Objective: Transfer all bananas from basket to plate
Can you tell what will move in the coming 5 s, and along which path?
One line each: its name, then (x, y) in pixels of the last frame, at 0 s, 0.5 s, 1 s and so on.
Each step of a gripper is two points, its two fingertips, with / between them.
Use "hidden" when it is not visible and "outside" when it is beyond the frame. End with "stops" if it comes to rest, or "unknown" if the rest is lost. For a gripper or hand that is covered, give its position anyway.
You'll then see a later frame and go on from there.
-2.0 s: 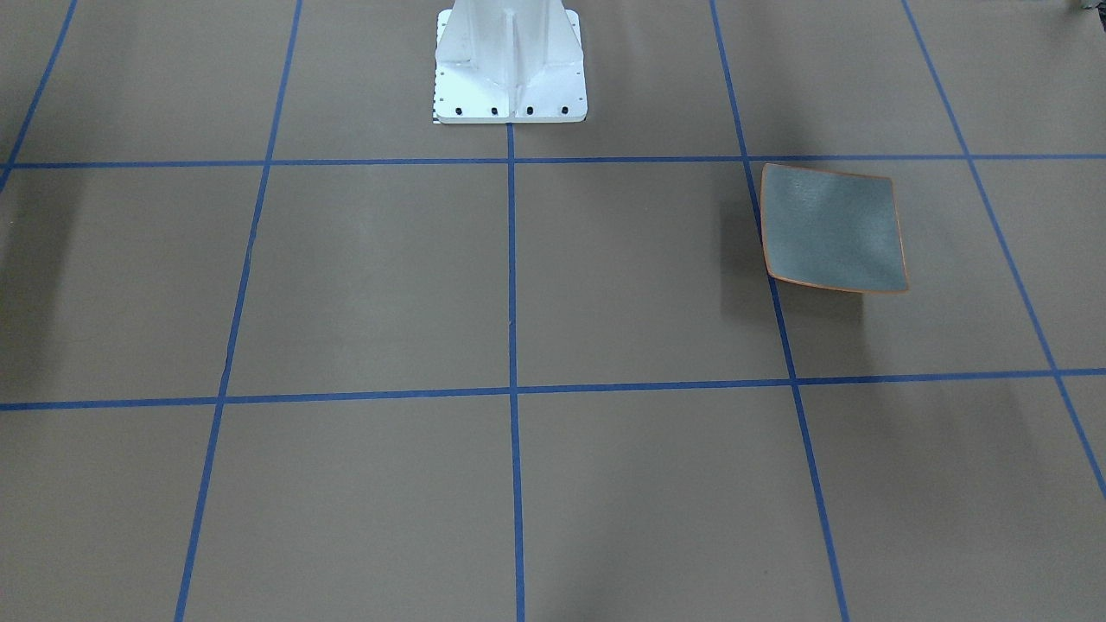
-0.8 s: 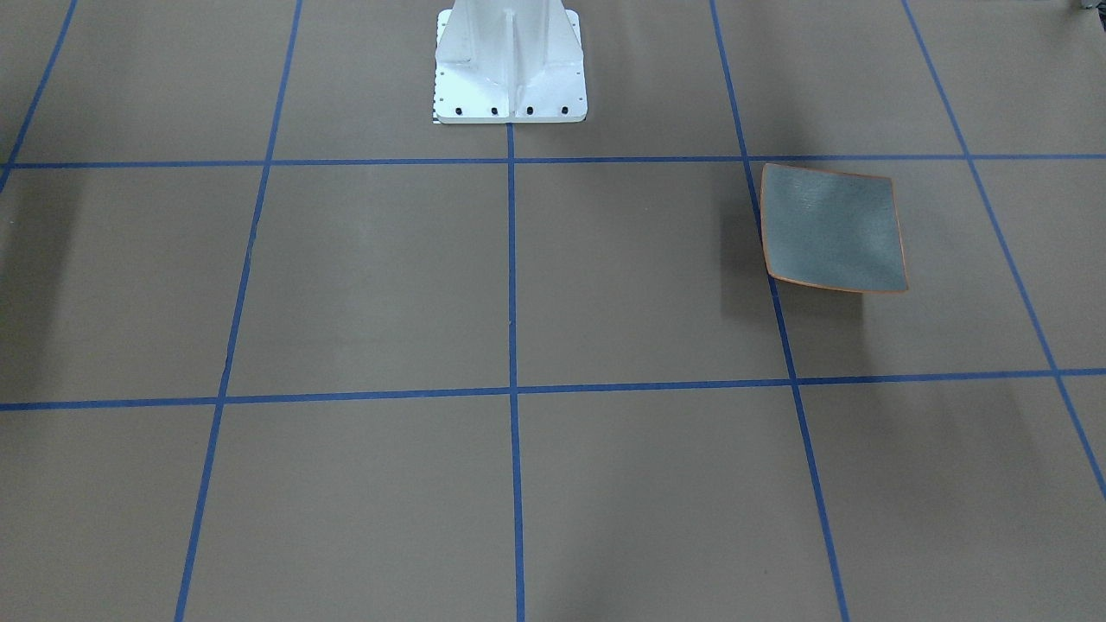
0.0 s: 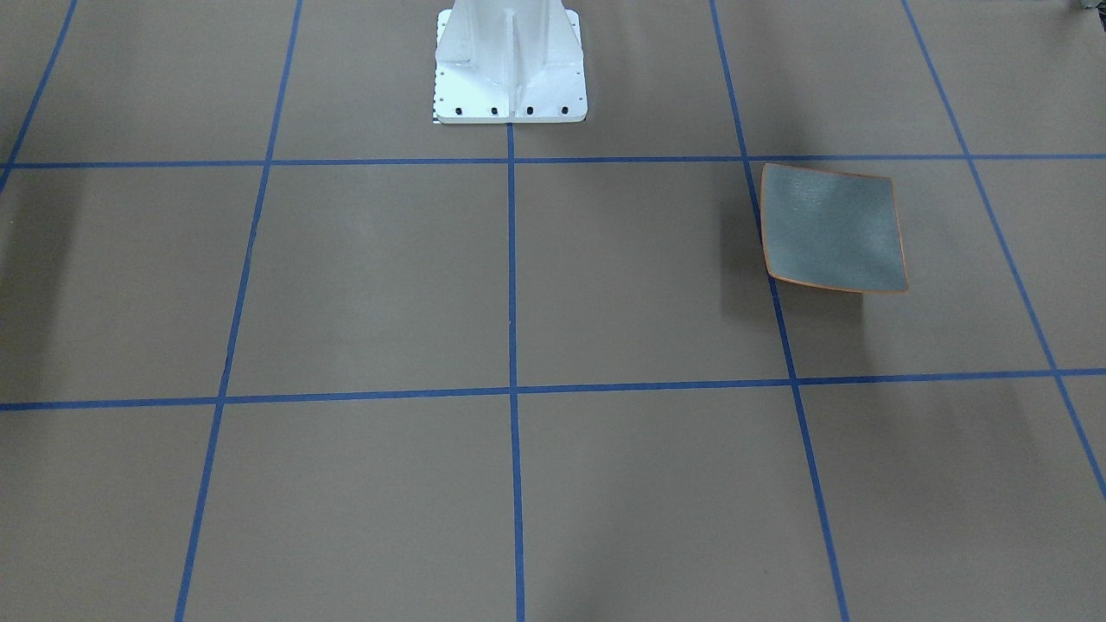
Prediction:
yellow banana: hidden hidden hidden hidden hidden hidden (302, 216) (387, 209) (406, 219) (426, 235) (447, 250)
robot's left gripper: outside outside outside outside (1089, 273)/(1047, 261) (953, 284)/(911, 274) (817, 299)/(771, 299) (706, 271)/(655, 265) (653, 241)/(601, 236) (633, 239)/(589, 250) (616, 257)/(584, 283)
robot's right gripper: outside outside outside outside outside (169, 236)/(145, 236) (296, 245)/(273, 239) (387, 232)/(365, 224) (423, 219)/(401, 213) (424, 241)/(405, 241) (431, 257)/(413, 261)

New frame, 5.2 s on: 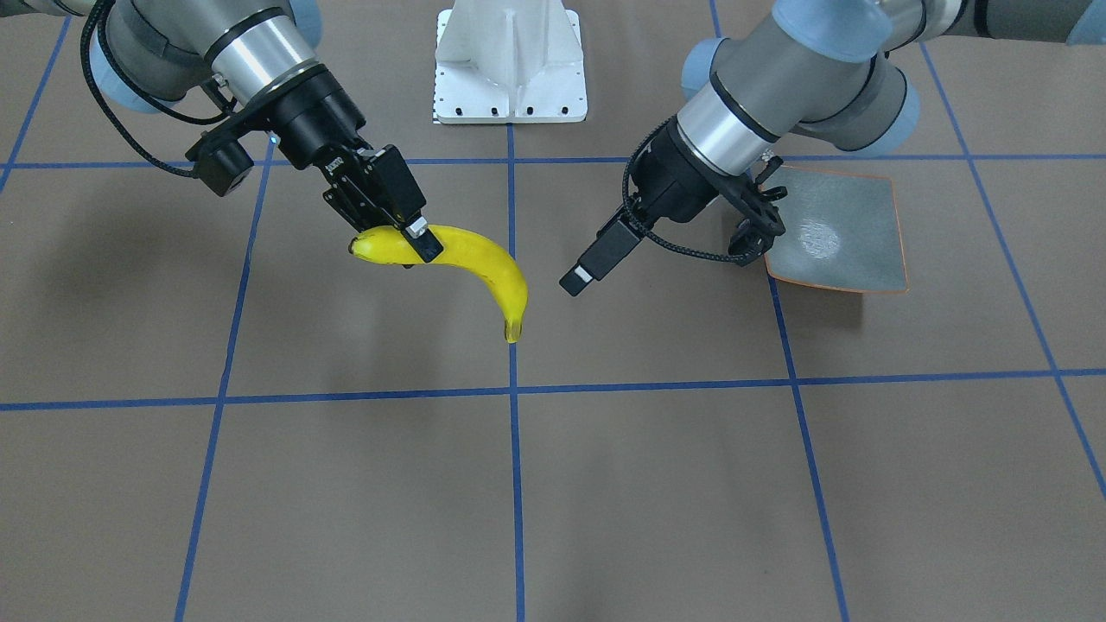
yellow banana: (456, 257) (458, 258) (460, 259) (464, 259) (468, 259) (470, 258) (465, 256) (464, 251) (468, 251) (490, 268) (529, 299)
robot's left gripper: (600, 257)/(572, 288) (559, 252)/(536, 290) (526, 243)/(508, 286) (509, 244)/(494, 291) (510, 251)/(496, 299) (501, 246)/(486, 292) (496, 244)/(481, 286) (490, 259)/(482, 281) (490, 258)/(483, 280) (503, 272)/(496, 294) (542, 306)/(538, 329)
robot's right gripper: (434, 262)/(416, 267) (439, 263)/(420, 270) (439, 263)/(419, 272) (443, 260)/(421, 271) (455, 252)/(431, 268) (457, 250)/(432, 266) (450, 252)/(426, 268) (449, 248)/(426, 265) (455, 231)/(409, 266) (452, 215)/(403, 256) (340, 230)/(293, 267)

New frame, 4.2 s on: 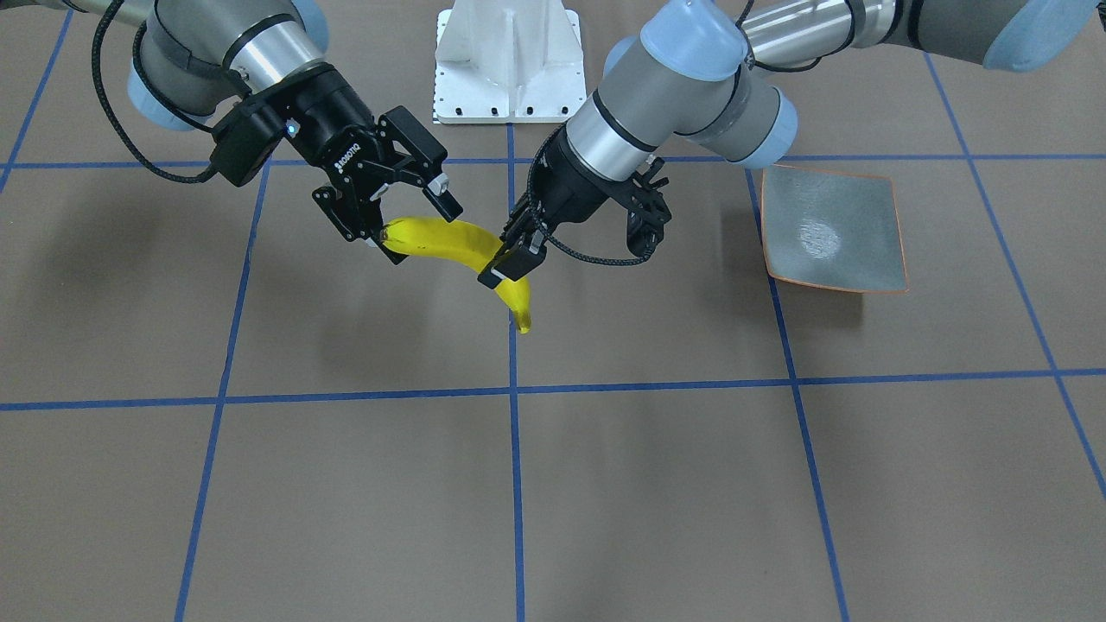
yellow banana: (470, 252) (509, 283) (558, 295) (648, 268) (738, 241) (816, 219) (841, 216) (840, 220) stops
robot's left gripper: (493, 260)/(486, 283) (518, 289)/(513, 312) (576, 306)/(570, 327) (667, 273)/(650, 279) (776, 268)/(752, 263) (836, 258)/(810, 249) (861, 253)/(834, 245) (865, 250)/(832, 240) (876, 245)/(821, 227) (873, 236)/(820, 215) (879, 237)/(825, 215)
robot's right gripper: (455, 225)/(405, 264) (422, 213)/(373, 254) (242, 258)/(192, 292) (111, 342)/(53, 364) (29, 375)/outside outside outside outside outside outside outside

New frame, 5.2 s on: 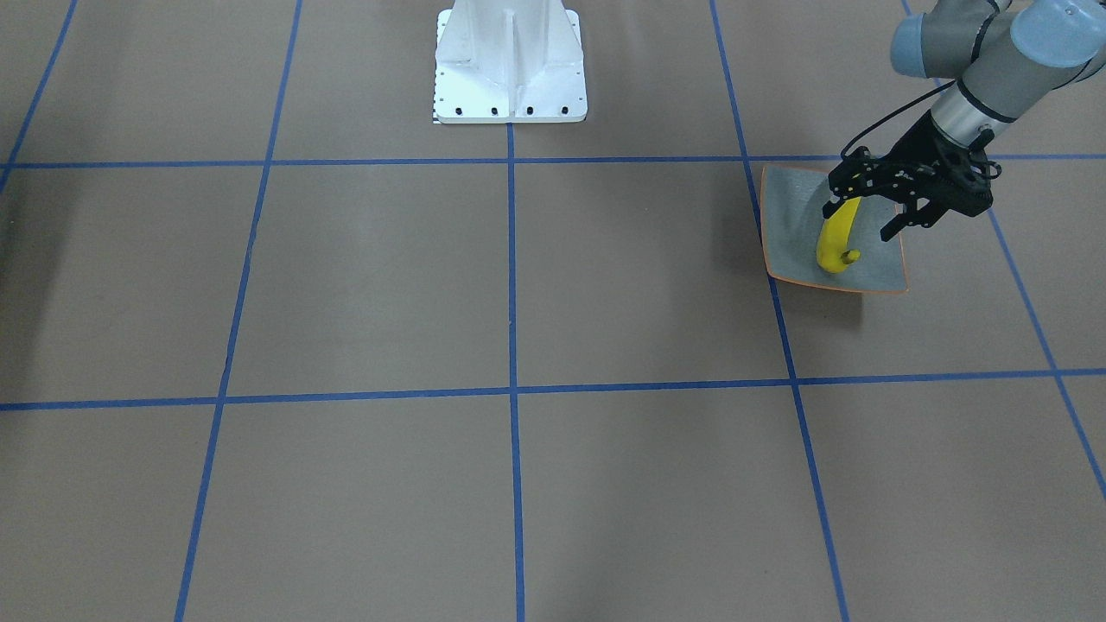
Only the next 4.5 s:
robot's left gripper: (879, 238)/(826, 217) (877, 249)/(824, 229) (875, 256)/(822, 236) (874, 259)/(821, 239) (873, 262)/(820, 243) (871, 264)/(817, 244) (868, 266)/(815, 245) stops

